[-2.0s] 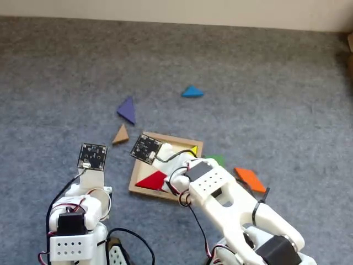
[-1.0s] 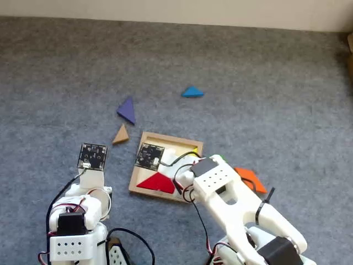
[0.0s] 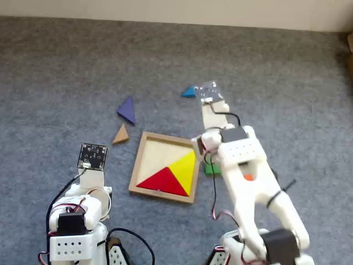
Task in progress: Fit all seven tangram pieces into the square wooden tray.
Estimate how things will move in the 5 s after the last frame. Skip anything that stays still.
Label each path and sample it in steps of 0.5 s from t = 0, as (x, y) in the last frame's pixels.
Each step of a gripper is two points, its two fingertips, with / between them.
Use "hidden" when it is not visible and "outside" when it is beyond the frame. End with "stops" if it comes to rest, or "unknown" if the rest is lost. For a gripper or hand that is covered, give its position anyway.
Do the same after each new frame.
green square: (214, 165) (214, 165) (214, 166) (214, 167) (216, 170) (216, 170) (216, 170) (217, 170) (208, 163) (196, 154) (184, 145)
right gripper: (200, 149)/(218, 144) (200, 155)/(219, 149) (202, 158)/(222, 153) (204, 160)/(224, 155) (205, 165)/(225, 159) (207, 168)/(228, 163) (204, 175)/(227, 166) (207, 175)/(225, 166) (200, 169)/(217, 159) (189, 160)/(205, 150) (178, 152)/(193, 141)

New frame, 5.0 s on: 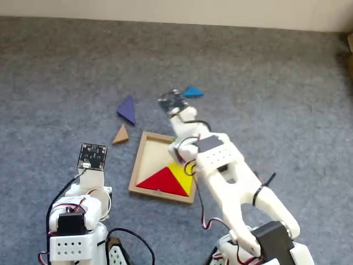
green square: (184, 144) hidden hidden hidden (170, 154) stops
orange parallelogram: (250, 180) (250, 180) (250, 180) (250, 180) (250, 180) (250, 180) (250, 180) (251, 178) (250, 176) (244, 176) (232, 163)
right gripper: (178, 152)/(192, 141) (162, 160)/(177, 147) (162, 163)/(178, 150) (178, 155)/(196, 146) (208, 150)/(229, 146) (230, 162)/(250, 154) (242, 178)/(257, 165) (247, 183)/(258, 171) (246, 180)/(257, 170) (238, 179)/(252, 169) (217, 160)/(238, 153)

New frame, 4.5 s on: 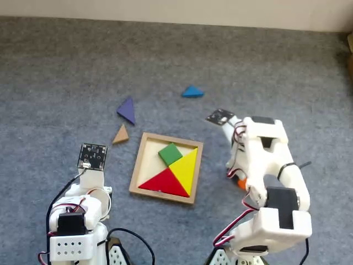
orange parallelogram: (244, 176) (232, 163) (224, 154) (219, 157) (217, 159) (218, 159) (220, 156) stops
right gripper: (238, 179)/(252, 169) (217, 160)/(238, 153) (208, 150)/(232, 141) (207, 154)/(230, 145) (207, 160)/(229, 151) (208, 164)/(229, 156) (208, 161)/(230, 155) (210, 158)/(231, 154) (210, 155)/(230, 152) stops

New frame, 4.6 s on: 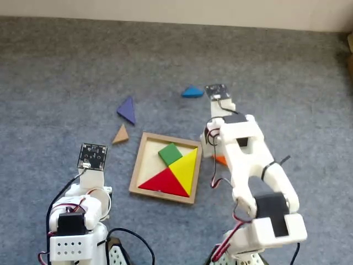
orange parallelogram: (222, 153) (220, 153) (218, 153) (215, 147) (189, 149) hidden hidden hidden hidden hidden (146, 169)
right gripper: (209, 153)/(229, 150) (210, 154)/(227, 151) (211, 155)/(225, 153) (209, 151)/(223, 148) (183, 155)/(196, 149) (164, 164)/(177, 155) (160, 169)/(172, 160) (156, 175)/(168, 166) (152, 176)/(164, 166) (149, 176)/(160, 166) (156, 168)/(168, 159)

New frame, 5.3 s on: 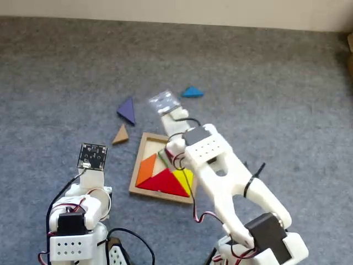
small blue triangle: (192, 92) (192, 92) (192, 92) (192, 93) hidden (202, 115) (207, 130) (211, 145) (216, 156) (218, 155) (219, 155)
right gripper: (170, 156)/(184, 149) (180, 102)/(197, 96) (188, 88)/(207, 85) (189, 77)/(207, 76) (190, 84)/(208, 83) (200, 110)/(216, 106) (202, 128)/(219, 123) (205, 146)/(221, 139) (207, 158)/(224, 151) (212, 153)/(228, 146) (213, 151)/(229, 145)

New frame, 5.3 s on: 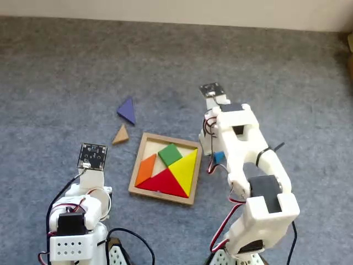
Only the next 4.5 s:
small blue triangle: (219, 156) (218, 159) (216, 159) (213, 161) (213, 161) (214, 159) hidden hidden hidden hidden
right gripper: (210, 153)/(227, 148) (210, 153)/(225, 148) (211, 146)/(227, 142) (205, 157)/(222, 154) (205, 160)/(219, 158) (207, 157)/(219, 156) (192, 159)/(205, 157) (166, 165)/(178, 162) (155, 167)/(167, 165) (156, 166)/(171, 163)

